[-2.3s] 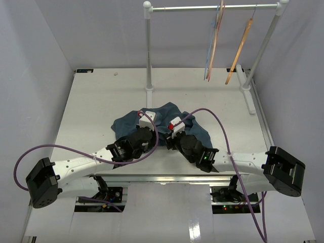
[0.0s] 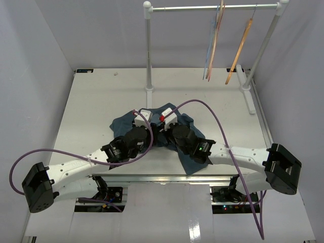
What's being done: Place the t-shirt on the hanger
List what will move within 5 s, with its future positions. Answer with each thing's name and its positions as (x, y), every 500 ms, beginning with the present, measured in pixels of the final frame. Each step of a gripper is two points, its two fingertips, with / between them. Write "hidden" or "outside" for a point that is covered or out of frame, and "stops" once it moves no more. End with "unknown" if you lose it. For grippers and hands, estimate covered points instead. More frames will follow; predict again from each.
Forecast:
wooden hanger with metal hook: (240, 50) (240, 50) (240, 50) (240, 50) (240, 50) (240, 50) (240, 50) (240, 50) (241, 50) (243, 48) (239, 61)
robot's left gripper: (147, 128)/(158, 131) (147, 126)/(155, 128) (154, 126)/(154, 126) (153, 129)/(153, 129) (154, 130)/(154, 130) (155, 131)/(155, 131) (155, 132)/(155, 132) (156, 134)/(156, 134) stops
robot's right gripper: (161, 126)/(161, 126) (161, 125)/(161, 125) (157, 125)/(163, 121) (182, 91)/(194, 88) (243, 59)/(257, 64) (235, 55)/(248, 59) (235, 47)/(249, 50) (238, 46)/(252, 50) (240, 50)/(243, 51) (242, 50)/(244, 51) (243, 51)/(245, 51)

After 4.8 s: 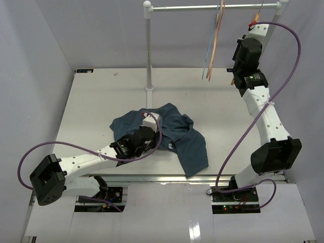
wooden hanger with metal hook: (246, 47) (225, 87) (202, 129) (197, 136) (195, 139) (196, 140) (193, 141) (186, 140) (187, 139) (190, 138) (193, 136)
robot's left gripper: (157, 135)/(157, 135) (157, 135)/(157, 135) (163, 123)/(163, 123) (155, 114)/(155, 114) (152, 111)/(152, 111) (151, 111)/(151, 111) (152, 111)/(152, 111) (155, 111)/(155, 111) (150, 110)/(150, 110) (148, 110)/(148, 110) (145, 110)/(145, 110)
robot's right gripper: (244, 48)/(246, 48) (241, 69)/(242, 69) (201, 134)/(203, 134) (199, 144)/(200, 143) (202, 147)/(204, 146) (205, 149)/(206, 148) (206, 149)/(207, 148) (191, 146)/(192, 145) (196, 147)/(197, 145) (198, 146)/(199, 145) (201, 144)/(202, 143)

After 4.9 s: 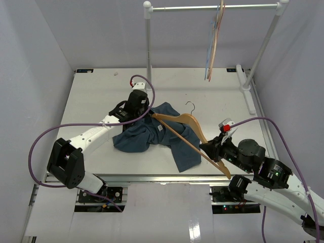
dark blue t-shirt: (159, 135) (159, 134) (156, 132) (149, 124) (151, 114) (152, 115) (154, 127) (152, 137) (152, 139) (152, 141) (152, 143)
wooden hanger with metal hook: (192, 137) (190, 133) (179, 128) (167, 120) (167, 114) (176, 115) (172, 123) (167, 134) (167, 136) (166, 137) (165, 137)
robot's left gripper: (145, 109)/(145, 109) (150, 109)/(150, 109) (158, 107)/(158, 107) (164, 108)/(164, 108) (158, 119)/(164, 125) (141, 98)/(147, 107) (146, 96)/(150, 114) (145, 110)/(146, 129) (156, 111)/(155, 127) (161, 126)/(160, 138) (163, 139)/(162, 143)
robot's right gripper: (200, 145)/(201, 144) (195, 143)/(197, 141) (186, 136)/(188, 135) (174, 128)/(175, 127) (179, 128)/(181, 127) (190, 135)/(192, 134) (189, 141)/(190, 139) (183, 146)/(183, 145) (181, 148)/(182, 146) (179, 149)/(179, 148) (177, 150)/(177, 147)

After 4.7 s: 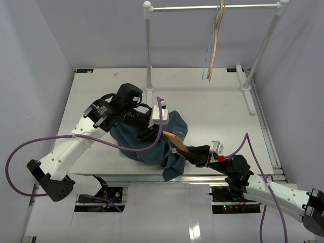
dark blue t-shirt: (151, 142) (152, 143) (151, 146) (149, 149) (145, 147) (143, 143) stops
wooden hanger with metal hook: (166, 137) (165, 138) (161, 140) (157, 139) (148, 132) (142, 123) (143, 118) stops
robot's left gripper: (163, 134)/(162, 142) (165, 139)/(164, 145) (164, 141)/(163, 144) (158, 136)/(159, 139) (146, 132)/(148, 135) (141, 122)/(143, 124) (141, 120)/(143, 122) stops
robot's right gripper: (178, 149)/(179, 148) (176, 149)/(177, 147) (175, 148)/(176, 145) (178, 136)/(186, 126) (182, 122)/(194, 113) (166, 131)/(172, 127) (156, 136)/(162, 131) (154, 138)/(159, 134) (151, 143)/(156, 139) (149, 140)/(155, 137) (144, 140)/(150, 138)

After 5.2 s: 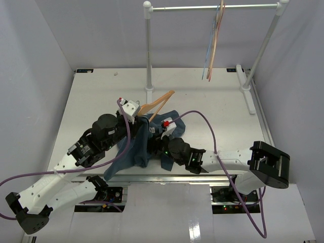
dark blue t-shirt: (144, 141) (142, 142) (146, 142) (147, 143) (149, 144) (154, 146) (157, 147) (157, 148) (157, 147) (157, 145) (165, 143)
wooden hanger with metal hook: (141, 117) (140, 120) (148, 131) (152, 130) (157, 131) (161, 143) (163, 149) (164, 150) (166, 147) (169, 143) (175, 134)
robot's left gripper: (139, 119)/(142, 121) (138, 122)/(140, 124) (143, 134)/(145, 137) (146, 135)/(148, 138) (149, 134)/(151, 136) (154, 145)/(155, 148) (155, 151)/(155, 154) (156, 152)/(156, 155) (155, 151)/(156, 155) (150, 135)/(152, 141) (130, 123)/(138, 131)
robot's right gripper: (143, 141)/(148, 139) (162, 135)/(162, 135) (190, 115)/(190, 115) (197, 115)/(197, 115) (186, 111)/(186, 111) (170, 131)/(174, 124) (167, 140)/(169, 129) (160, 145)/(161, 135) (156, 146)/(156, 144) (166, 137)/(167, 135) (174, 132)/(175, 130)

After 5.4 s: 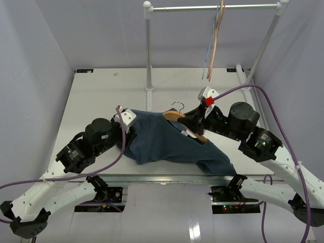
dark blue t-shirt: (172, 142) (176, 143) (179, 142) (178, 140) (181, 144) (183, 145) (196, 138) (218, 124) (228, 108) (229, 97) (230, 89)
wooden hanger with metal hook: (179, 127) (185, 128) (189, 128) (186, 125) (191, 127) (202, 127) (215, 117) (231, 97) (240, 72) (241, 60) (245, 55)
robot's left gripper: (129, 127)/(137, 134) (124, 118)/(133, 125) (135, 119)/(135, 119) (119, 109)/(119, 109) (120, 102)/(132, 109) (142, 114)/(155, 127) (153, 122)/(165, 129) (157, 126)/(169, 132) (159, 138)/(170, 145) (158, 139)/(169, 147) (160, 142)/(170, 150)
robot's right gripper: (178, 118)/(179, 117) (189, 120)/(190, 118) (194, 121)/(195, 119) (197, 121)/(198, 119) (189, 120)/(190, 118) (200, 121)/(202, 120) (223, 120)/(225, 119) (238, 84)/(240, 84) (242, 59)/(245, 59) (249, 44)/(251, 44) (250, 38)/(252, 38)

